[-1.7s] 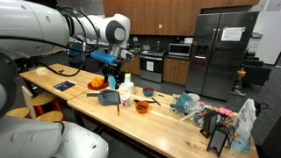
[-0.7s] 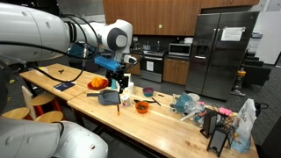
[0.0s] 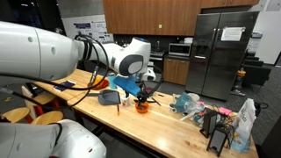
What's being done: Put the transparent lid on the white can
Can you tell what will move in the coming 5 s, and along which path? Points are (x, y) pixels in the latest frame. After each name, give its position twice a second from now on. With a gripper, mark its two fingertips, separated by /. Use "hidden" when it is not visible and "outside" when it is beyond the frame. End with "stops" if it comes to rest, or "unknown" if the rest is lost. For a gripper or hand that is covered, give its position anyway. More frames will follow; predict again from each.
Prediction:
gripper: (139, 106)/(128, 98) (149, 112)/(137, 105) (162, 122)/(149, 113) (169, 134)/(155, 123) (168, 134)/(154, 123) (166, 125)/(153, 118) (164, 123)/(153, 116) (166, 125)/(156, 118) (168, 127)/(159, 120) (172, 131)/(161, 123) (177, 136)/(165, 129)

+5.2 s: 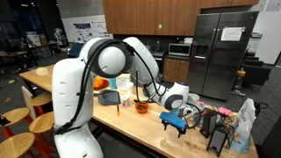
transparent lid: (179, 131) (179, 131) (179, 131) (179, 131) (179, 131) (180, 131) (181, 130) (178, 123) (175, 115) (165, 111) (148, 103)
gripper: (179, 137)/(166, 130) (179, 138)/(165, 134) (179, 138)/(165, 134) (182, 137)/(168, 133) (186, 134)/(175, 131) (184, 131)/(179, 130) (182, 130)/(181, 130) (179, 123)/(178, 123) (176, 115)/(175, 115) (166, 111)/(165, 111) (149, 103)/(148, 102)

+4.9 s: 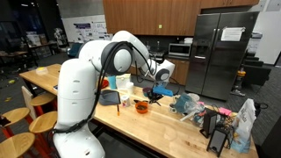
transparent lid: (150, 104) (140, 98) (140, 98) (137, 96) (133, 94) (130, 94) (126, 94) (124, 95) (124, 95) (126, 95) (126, 96)
gripper: (151, 104)/(150, 104) (141, 98)/(140, 98) (140, 98)/(139, 98) (137, 97)/(136, 96) (134, 94)/(133, 94) (131, 93)/(131, 93) (128, 94)/(127, 93) (124, 94)/(123, 94) (125, 93)/(124, 93) (127, 94)/(126, 93) (126, 96)/(125, 95)

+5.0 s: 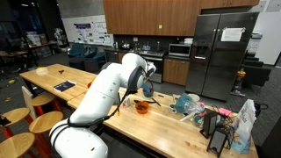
transparent lid: (126, 96) (126, 97) (126, 101) (126, 106) (127, 112) (127, 116) stops
gripper: (126, 96)/(125, 95) (126, 97)/(125, 96) (128, 98)/(124, 95) (129, 97)/(124, 92) (130, 93)/(123, 90) (133, 95)/(125, 94) (130, 102)/(122, 100) (128, 103)/(120, 101) (121, 115)/(112, 113) (119, 120)/(110, 120) (119, 117)/(109, 120)

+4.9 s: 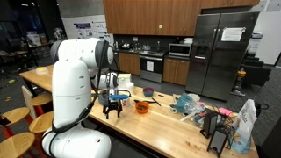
transparent lid: (127, 116) (127, 116) (127, 116) (127, 116) (127, 117) (127, 117) (125, 118) (120, 118) (118, 115) (119, 112) (122, 107)
gripper: (118, 118)/(108, 120) (121, 118)/(111, 121) (127, 115)/(118, 120) (128, 115)/(118, 120) (127, 117)/(120, 120) (124, 118)/(123, 118) (123, 118)/(122, 118) (114, 119)/(114, 119) (113, 117)/(113, 117) (116, 113)/(116, 113) (118, 106)/(118, 106)

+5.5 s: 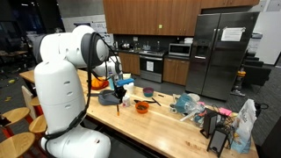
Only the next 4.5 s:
transparent lid: (125, 102) (128, 101) (126, 99) (126, 98) stops
gripper: (121, 103)/(121, 103) (125, 102)/(125, 102) (123, 100)/(123, 100) (122, 99)/(122, 99) stops

